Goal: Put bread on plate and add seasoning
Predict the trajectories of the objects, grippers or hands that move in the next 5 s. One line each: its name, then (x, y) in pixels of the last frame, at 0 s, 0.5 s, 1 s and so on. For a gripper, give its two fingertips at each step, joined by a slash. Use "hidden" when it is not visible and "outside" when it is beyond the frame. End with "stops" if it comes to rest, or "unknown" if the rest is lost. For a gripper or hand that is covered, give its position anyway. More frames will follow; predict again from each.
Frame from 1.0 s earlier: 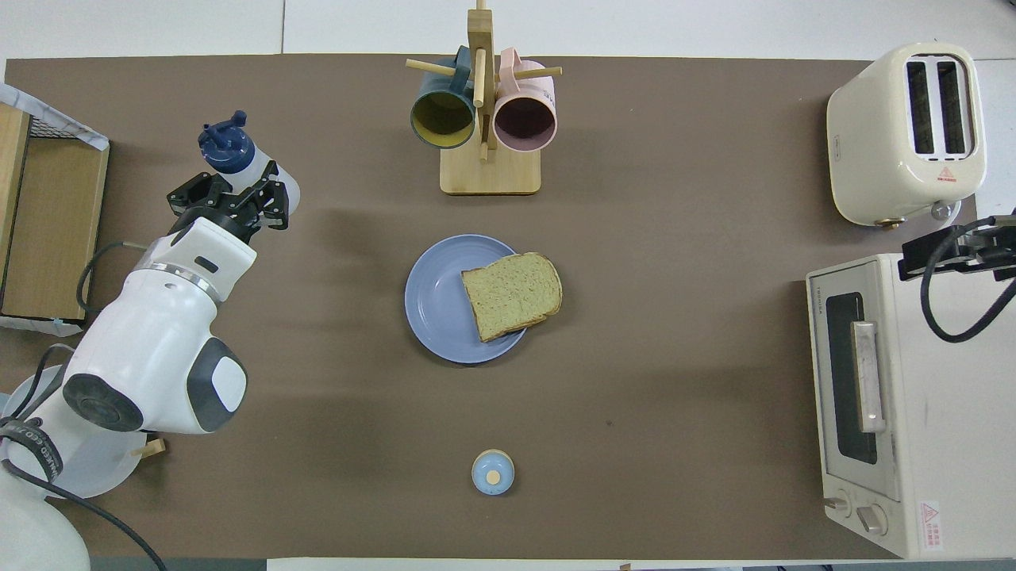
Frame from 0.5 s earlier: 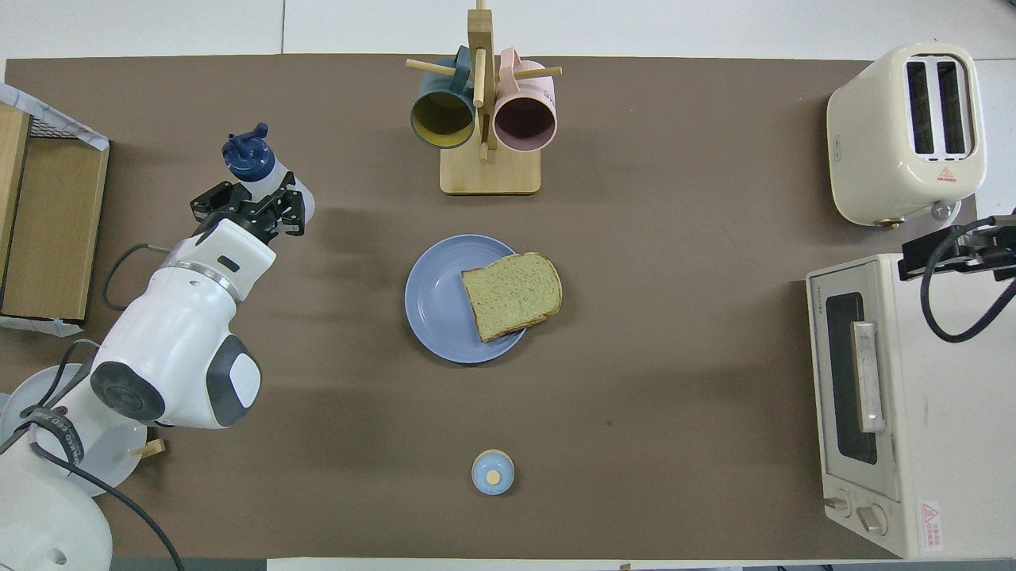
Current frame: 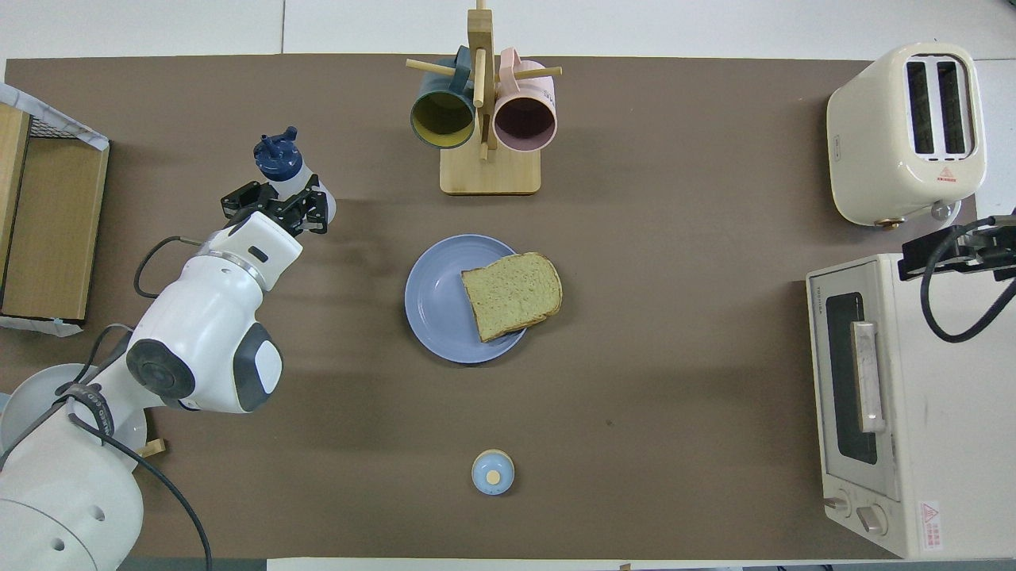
seasoning bottle with blue cap: (297, 181) (309, 186) (321, 192) (321, 192) (319, 197) (317, 205) stops
robot's left gripper: (312, 176)/(287, 173) (327, 185)/(302, 181) (335, 190)/(310, 186) (335, 191)/(310, 186) (334, 191)/(310, 186) (347, 206)/(291, 195) (347, 215)/(292, 204) (334, 225)/(276, 214) (303, 246)/(240, 232) (270, 270)/(199, 253) (187, 279)/(105, 264)

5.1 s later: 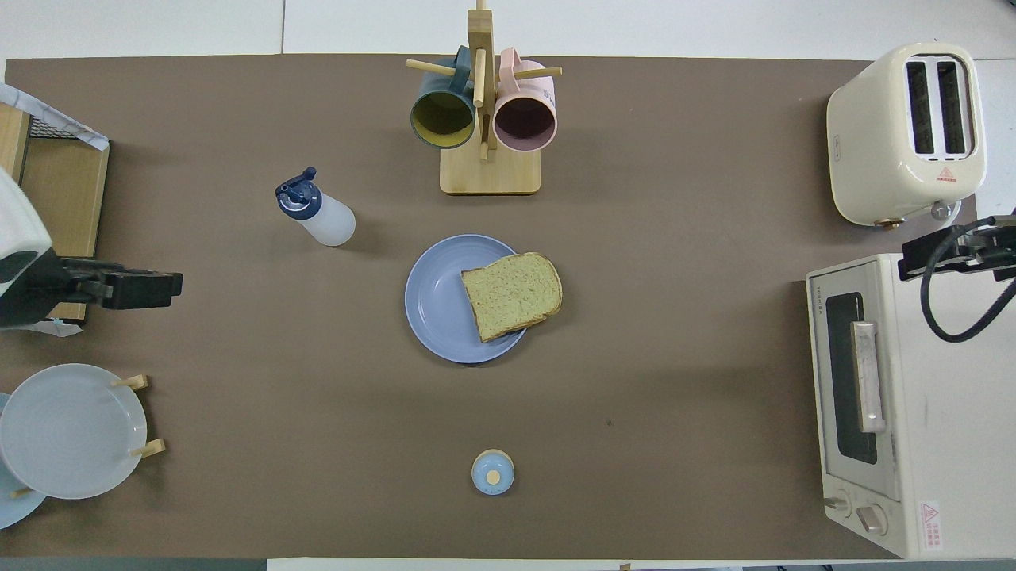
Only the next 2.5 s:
robot's left gripper: (165, 282)/(80, 269) (84, 327)/outside (77, 333)/outside (68, 309)/outside (99, 268)/(8, 267) (113, 262)/(25, 262)

